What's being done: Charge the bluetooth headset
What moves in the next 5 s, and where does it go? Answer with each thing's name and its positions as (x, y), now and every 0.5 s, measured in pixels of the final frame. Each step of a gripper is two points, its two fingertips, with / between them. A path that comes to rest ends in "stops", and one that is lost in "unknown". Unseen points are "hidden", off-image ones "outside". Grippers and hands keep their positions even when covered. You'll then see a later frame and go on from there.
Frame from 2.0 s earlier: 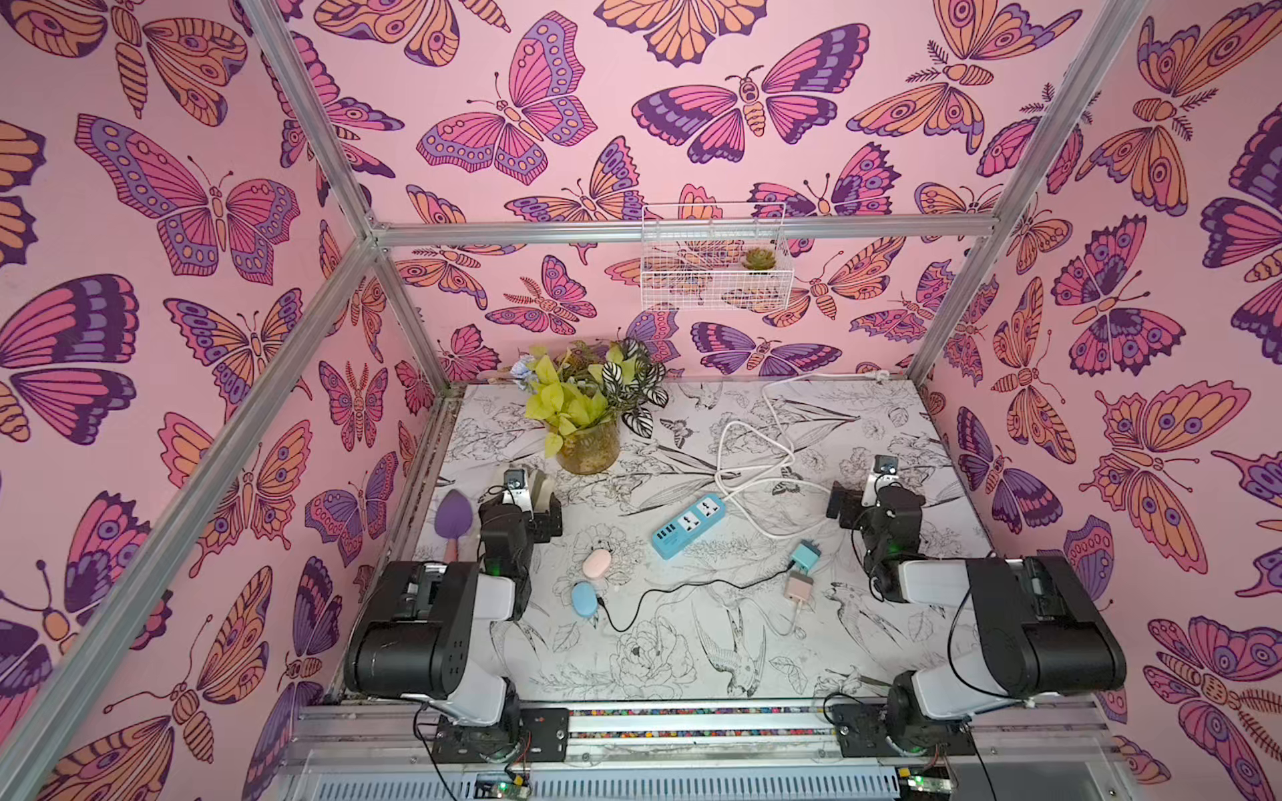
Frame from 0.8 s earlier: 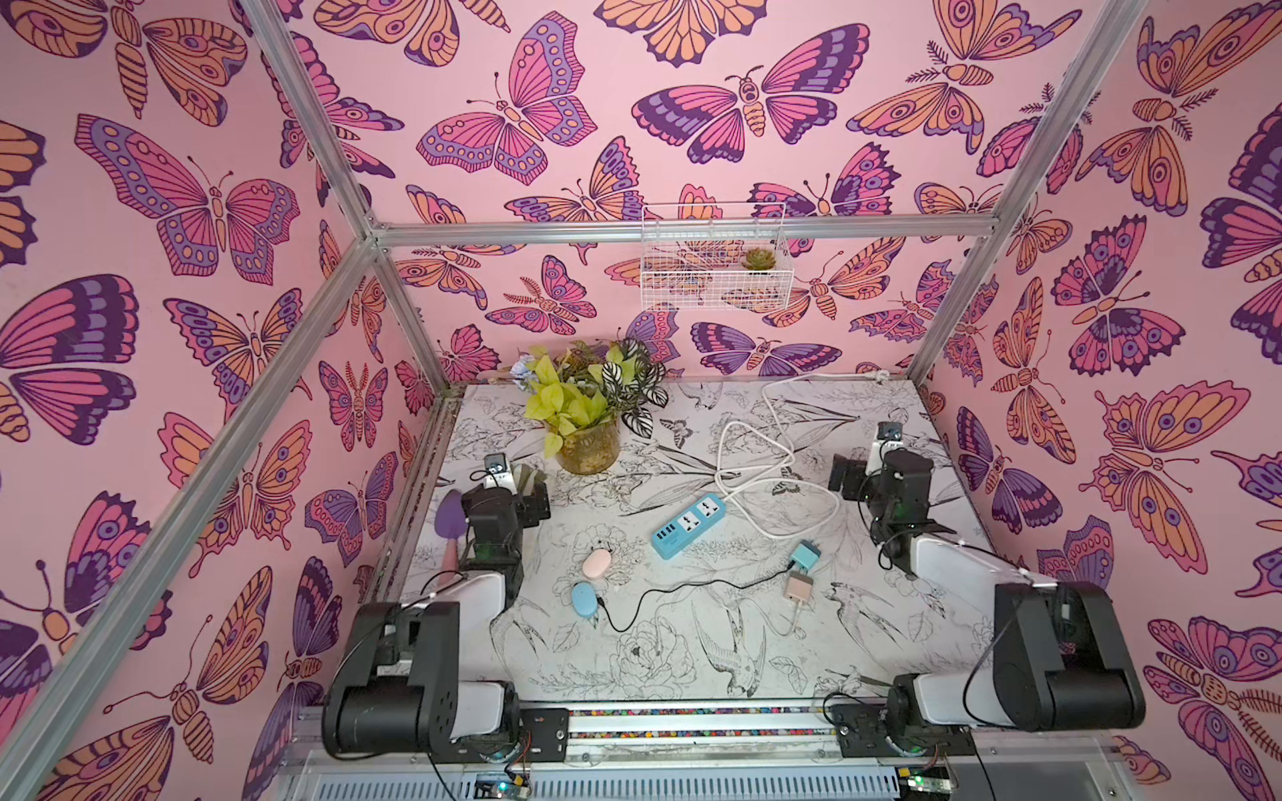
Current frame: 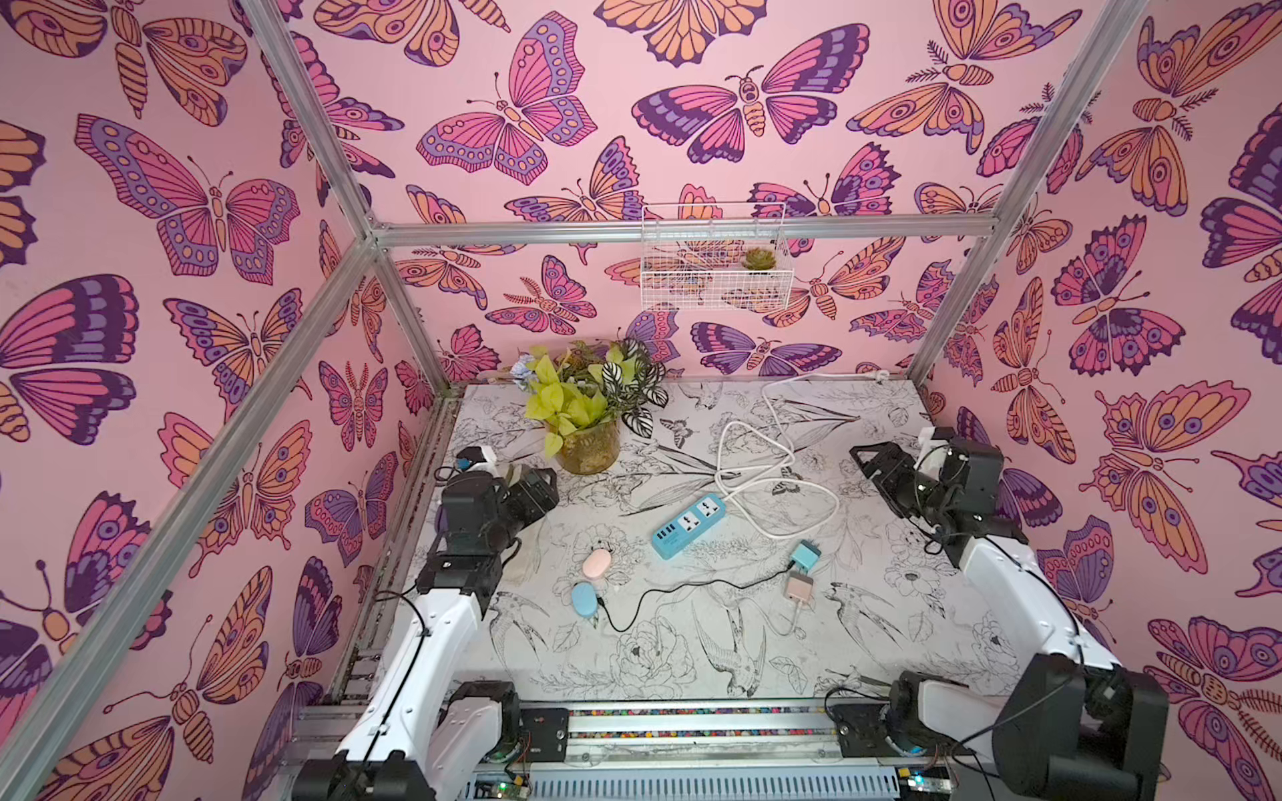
teal charger plug: (805, 557) (805, 557) (805, 557) (805, 557) hidden hidden hidden hidden hidden hidden (711, 495)
black charging cable: (691, 591) (691, 591) (691, 591) (691, 591) (691, 591) (691, 591) (691, 591) (691, 590) (678, 573) (653, 562) (644, 562)
robot's left gripper: (522, 493)/(553, 472) (625, 518)/(653, 514) (711, 523)/(743, 531) (759, 529)/(792, 543) (781, 543)/(815, 564) (793, 551)/(822, 571) (794, 547)/(823, 567) (804, 548)/(821, 560) (777, 535)/(795, 545) (752, 488)/(773, 493) (708, 472)/(729, 468)
robot's right gripper: (853, 450)/(873, 478) (822, 490)/(844, 513) (828, 522)/(853, 547) (849, 543)/(878, 572) (860, 548)/(888, 580) (858, 554)/(886, 588) (857, 554)/(883, 588) (855, 558)/(882, 593) (852, 550)/(876, 581) (806, 532)/(832, 550) (749, 509)/(775, 513)

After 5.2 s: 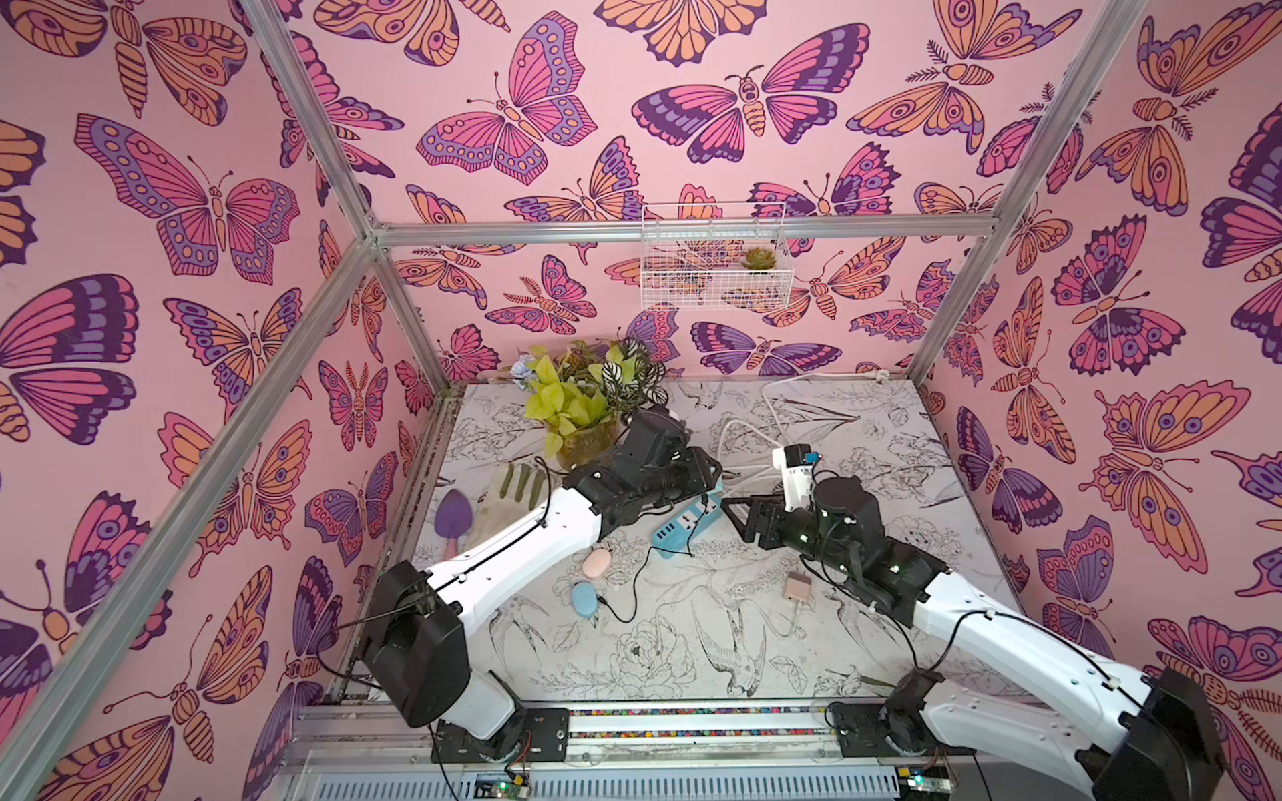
black charging cable: (645, 563) (652, 565) (657, 567) (657, 567) (657, 567) (657, 567) (665, 569) (685, 567) (698, 565) stops
robot's left gripper: (702, 476)/(720, 469) (694, 481)/(707, 467) (698, 483)/(709, 467) (695, 481)/(703, 464) (694, 478)/(701, 460) (691, 484)/(700, 464) (663, 490)/(674, 461) (645, 531)/(667, 511) (671, 542)/(683, 534) (687, 555)/(693, 552) (669, 553)/(673, 551)
robot's right gripper: (723, 502)/(749, 500) (694, 492)/(721, 486) (693, 484)/(714, 481) (690, 481)/(712, 479) (686, 479)/(703, 478) (689, 483)/(702, 482) (704, 492)/(717, 490) (722, 487)/(735, 484) (723, 502)/(735, 497) stops

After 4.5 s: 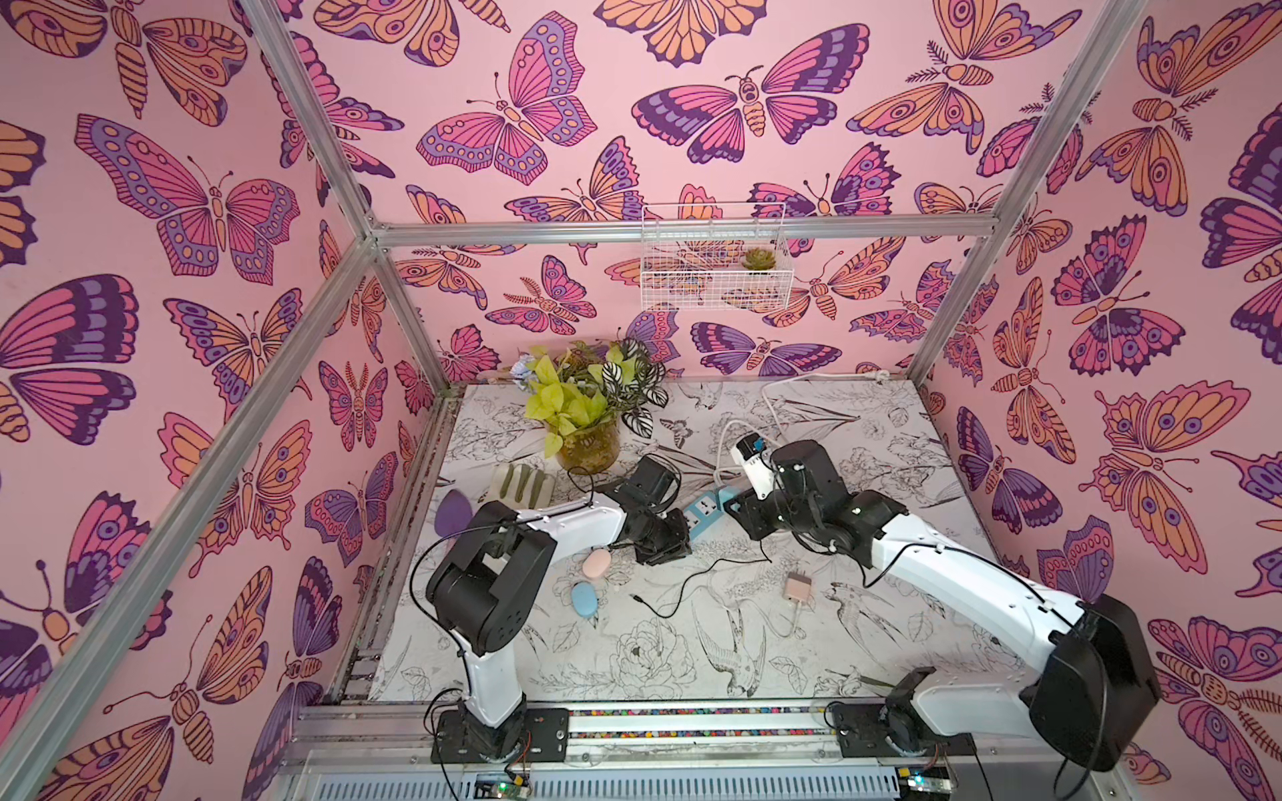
teal charger plug: (727, 499) hidden hidden (731, 527) (731, 527) (731, 527) (731, 527) hidden hidden hidden hidden
robot's left gripper: (687, 555)/(693, 552) (669, 553)/(673, 551) (648, 550)/(655, 548) (633, 550)/(644, 546) (646, 553)/(663, 548) (658, 553)/(678, 548) (658, 553)/(678, 549) (658, 555)/(678, 551) (658, 556)/(677, 552) (657, 557)/(676, 552) (669, 548)/(690, 542)
robot's right gripper: (725, 506)/(737, 500) (719, 504)/(730, 495) (715, 509)/(721, 495) (715, 509)/(718, 493) (736, 515)/(749, 494) (753, 513)/(776, 500) (741, 516)/(763, 506) (721, 528)/(746, 514) (714, 530)/(739, 516) (717, 525)/(736, 515) (715, 510)/(735, 501)

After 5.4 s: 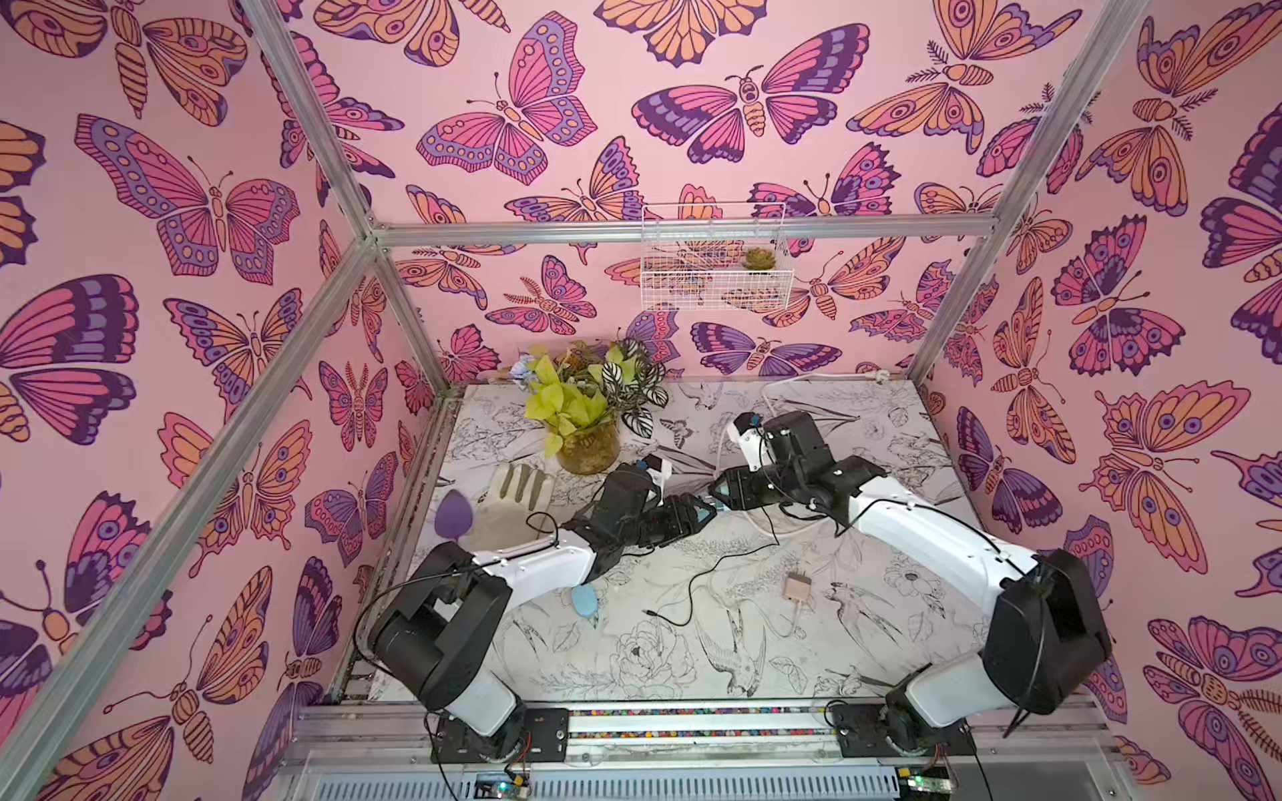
robot's left gripper: (696, 522)/(717, 513) (703, 511)/(718, 502) (718, 507)/(733, 504) (709, 504)/(725, 501) (703, 498)/(714, 497) (705, 495)/(711, 494) (710, 491)/(714, 489) (715, 488)/(717, 486) (716, 483)/(716, 482) (706, 488)/(708, 483) (661, 510)/(674, 504)
robot's right gripper: (710, 490)/(729, 486) (712, 478)/(731, 478) (695, 476)/(712, 477) (694, 475)/(710, 478) (690, 476)/(705, 480) (690, 474)/(704, 478) (706, 473)/(724, 477) (708, 478)/(716, 480) (713, 467)/(715, 468) (715, 469)/(718, 469) (719, 465)/(727, 458)

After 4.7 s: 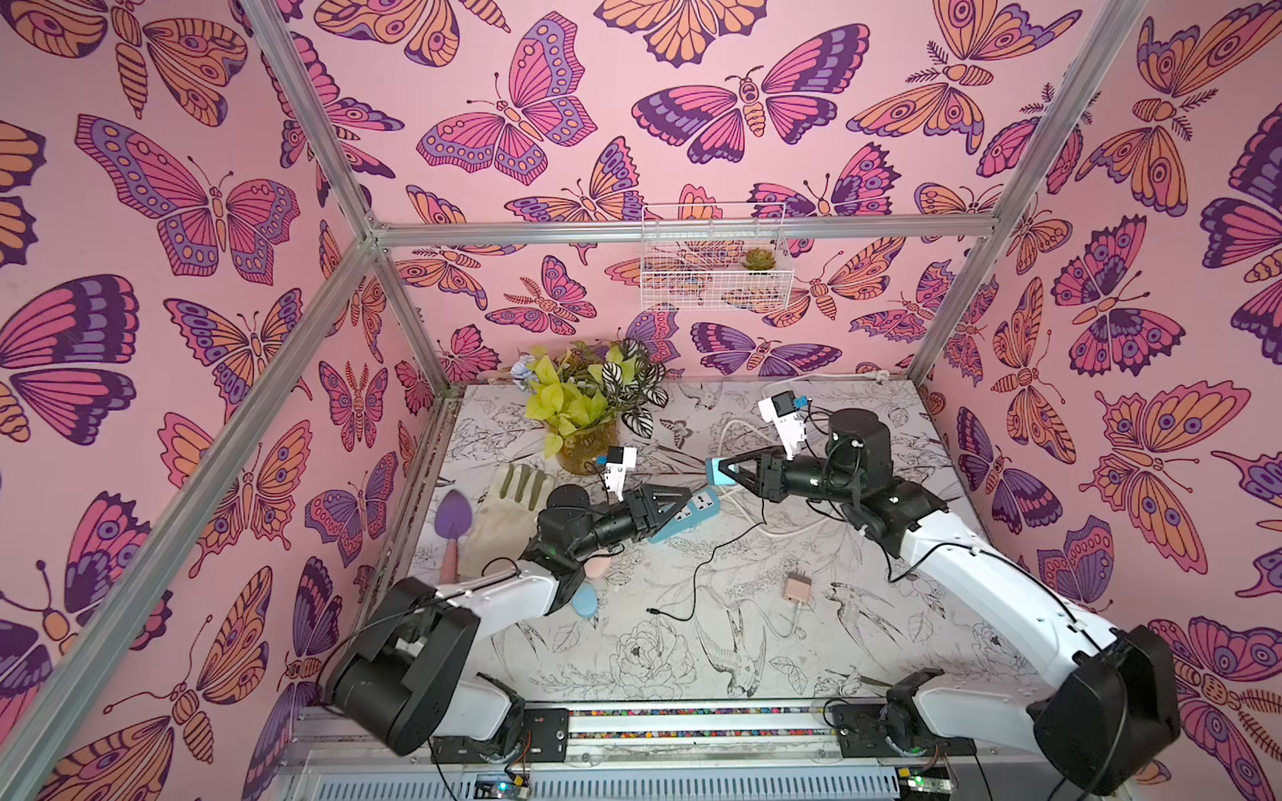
teal charger plug: (721, 473) (725, 477) (712, 487) (703, 495) hidden hidden hidden hidden hidden hidden hidden
robot's left gripper: (686, 501)/(691, 494) (645, 538)/(662, 530) (633, 560)/(652, 551) (630, 565)/(649, 557) (626, 566)/(645, 558) (625, 569)/(644, 561) stops
robot's right gripper: (720, 465)/(727, 462) (719, 475)/(725, 464) (702, 506)/(701, 492) (688, 504)/(685, 491) (685, 514)/(681, 500) (684, 516)/(679, 503) (676, 521)/(671, 509) stops

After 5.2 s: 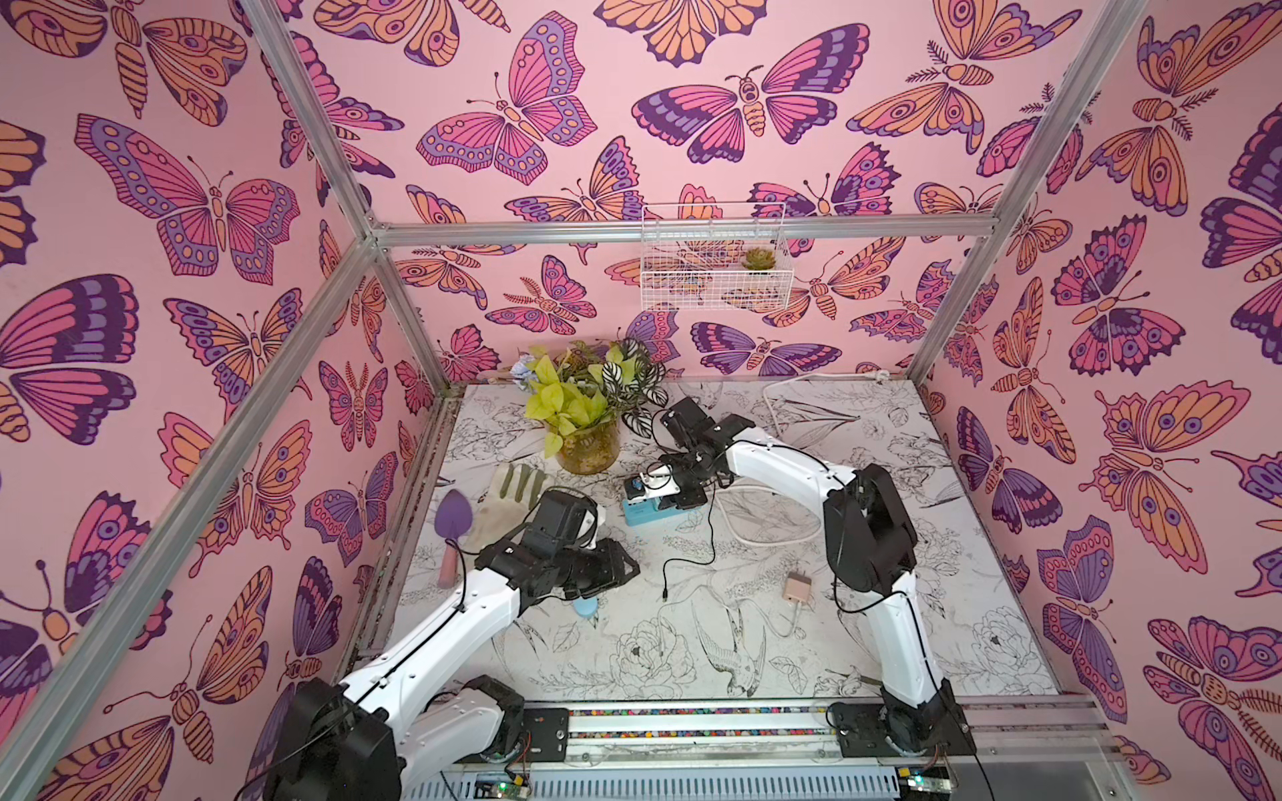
robot's left gripper: (621, 577)/(638, 569) (621, 575)/(639, 568) (624, 575)/(640, 568) (622, 577)/(639, 570) (623, 579)/(640, 572) (624, 576)/(641, 569) (628, 581)/(645, 573) (658, 585)/(675, 582) (662, 594)/(678, 595) stops
robot's right gripper: (662, 510)/(657, 498) (663, 512)/(658, 500) (669, 522)/(665, 509) (668, 524)/(664, 512) (668, 521)/(665, 508) (675, 517)/(673, 498) (684, 500)/(688, 478) (709, 495)/(720, 480) (741, 520)/(755, 509) stops

